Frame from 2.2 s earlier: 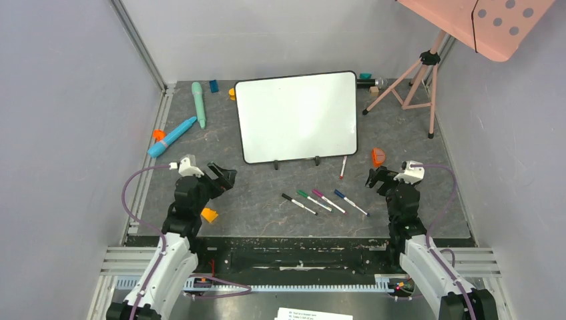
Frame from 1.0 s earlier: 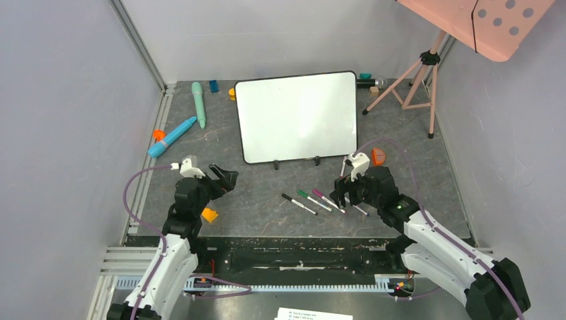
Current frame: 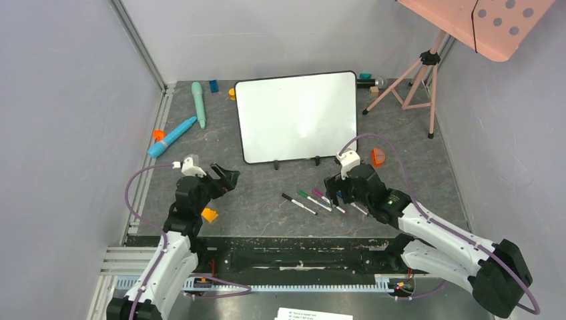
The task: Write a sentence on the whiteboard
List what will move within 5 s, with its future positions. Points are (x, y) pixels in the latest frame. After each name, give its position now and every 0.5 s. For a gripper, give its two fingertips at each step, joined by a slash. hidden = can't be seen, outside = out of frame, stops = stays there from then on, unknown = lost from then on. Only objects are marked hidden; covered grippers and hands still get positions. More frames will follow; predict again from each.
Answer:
magenta marker with white barrel: (330, 202) (330, 202) (330, 201) (329, 201) (328, 197) (322, 184) (308, 182) (307, 179) (306, 175) (305, 171) (304, 165)
magenta marker cap: (317, 193) hidden hidden hidden hidden (311, 170) (297, 169) (294, 165) (292, 161) (290, 157) (288, 152)
robot's left gripper: (221, 178)/(237, 171) (222, 178)/(237, 171) (236, 179)/(252, 176) (250, 183)/(266, 183) (257, 183)/(271, 184) (278, 169)/(285, 167) (289, 164)/(293, 163) (292, 164)/(294, 164) (293, 162)/(293, 162) (291, 147)/(291, 147) (290, 145)/(290, 145)
robot's right gripper: (326, 193)/(348, 182) (322, 202)/(332, 193) (321, 196)/(329, 189) (324, 197)/(329, 193) (326, 195)/(326, 195) (315, 175)/(315, 175) (300, 178)/(300, 177) (296, 176)/(296, 175) (292, 182)/(307, 168) (303, 174)/(310, 170) (304, 166)/(306, 163)

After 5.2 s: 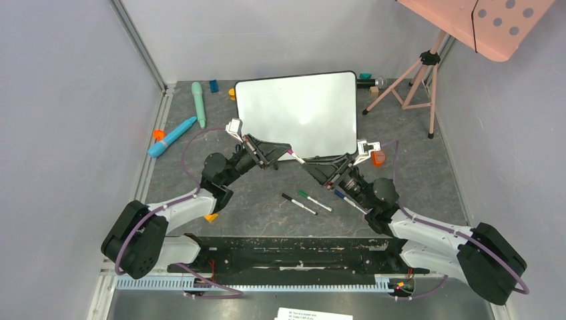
magenta marker with white barrel: (304, 163) (305, 163) (322, 170) (339, 171) (345, 172) (349, 174) (353, 172) (347, 171) (345, 165) (343, 162) (342, 160)
magenta marker cap: (287, 150) (287, 151) (258, 141) hidden hidden hidden (278, 188) stops
robot's left gripper: (290, 145)/(290, 145) (290, 145)/(290, 145) (244, 126)/(244, 126) (266, 162)/(266, 162) (267, 184)/(267, 184) (262, 187)/(276, 185) (247, 175)/(265, 177) (233, 157)/(250, 157) (218, 133)/(233, 130) (235, 114)/(242, 115) (245, 121)/(248, 123)
robot's right gripper: (302, 164)/(304, 162) (300, 162)/(301, 162) (323, 176)/(324, 176) (342, 167)/(342, 167) (342, 176)/(343, 176) (348, 184)/(349, 184) (351, 171)/(352, 170) (346, 169)/(347, 169) (343, 161)/(344, 161) (340, 160)/(341, 159) (340, 157)/(341, 157)

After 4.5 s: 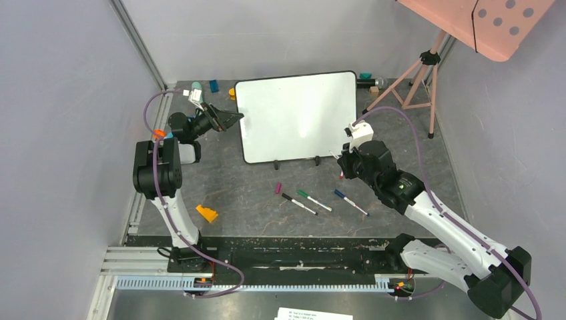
whiteboard: (297, 117) (297, 117) (297, 118) (296, 118) (295, 121) (301, 134) stops
magenta marker with white barrel: (343, 162) (341, 160) (342, 158) (343, 158) (342, 160) (369, 151) (377, 147) (383, 144) (384, 149) (383, 152) (382, 153)
robot's left gripper: (236, 113)/(242, 114) (246, 122)/(249, 124) (251, 129)/(251, 129) (252, 133)/(252, 133) (253, 140)/(253, 140) (255, 146)/(255, 146) (255, 147)/(254, 149) (252, 143)/(252, 146) (252, 152)/(253, 153) stops
robot's right gripper: (340, 159)/(341, 159) (340, 157)/(341, 157) (342, 156)/(343, 156) (343, 157)/(344, 156) (341, 159)/(342, 158) (362, 149)/(363, 149) (382, 138)/(383, 138) (381, 139)/(382, 140) (382, 146)/(383, 146) (381, 150)/(382, 150) (380, 151)/(381, 152)

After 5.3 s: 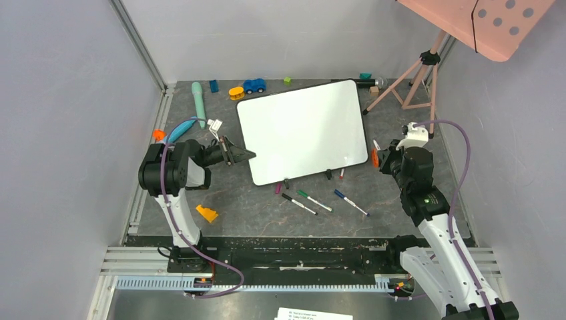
robot's left gripper: (256, 154)/(256, 154) (260, 149)/(261, 153) (256, 137)/(256, 142) (252, 127)/(253, 132) (251, 124)/(251, 124) (252, 123)/(252, 123) (250, 126)/(250, 126) (257, 126)/(257, 126) (256, 127)/(256, 127) stops

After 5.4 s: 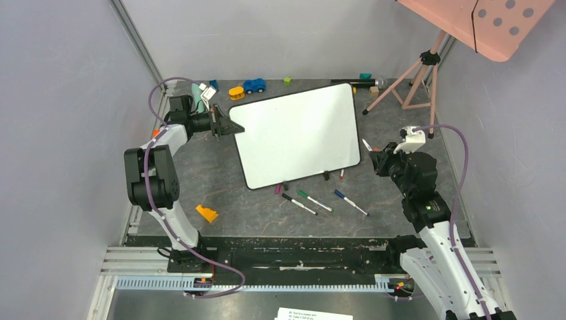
magenta marker with white barrel: (372, 152) (373, 152) (372, 152) (368, 155) (365, 152) (331, 140) (337, 140) (315, 136) (297, 130) (295, 122) (286, 120)
robot's right gripper: (371, 152)/(372, 152) (371, 152)/(372, 152) (372, 151)/(373, 151) (366, 154)/(367, 154) (364, 151)/(365, 151) (331, 141)/(332, 140) (336, 140)/(337, 140) (321, 140)/(322, 139) (288, 125)/(289, 125) (294, 120)/(295, 120) (291, 125)/(292, 125)

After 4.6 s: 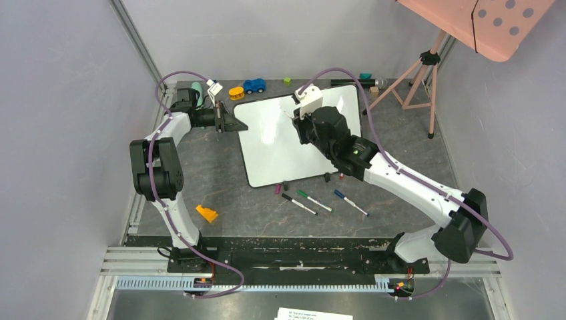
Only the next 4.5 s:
magenta marker with white barrel: (294, 120) (282, 120) (275, 114) (269, 110) (266, 110) (265, 111) (265, 114) (267, 115) stops
robot's right gripper: (295, 121)/(296, 120) (284, 122)/(285, 122) (269, 112)/(269, 111) (265, 111)/(266, 110) (264, 112)/(264, 112) (263, 113)/(263, 113) (263, 114)/(264, 113) (268, 121)/(269, 121) (268, 121)/(269, 120) (270, 116)/(270, 115)

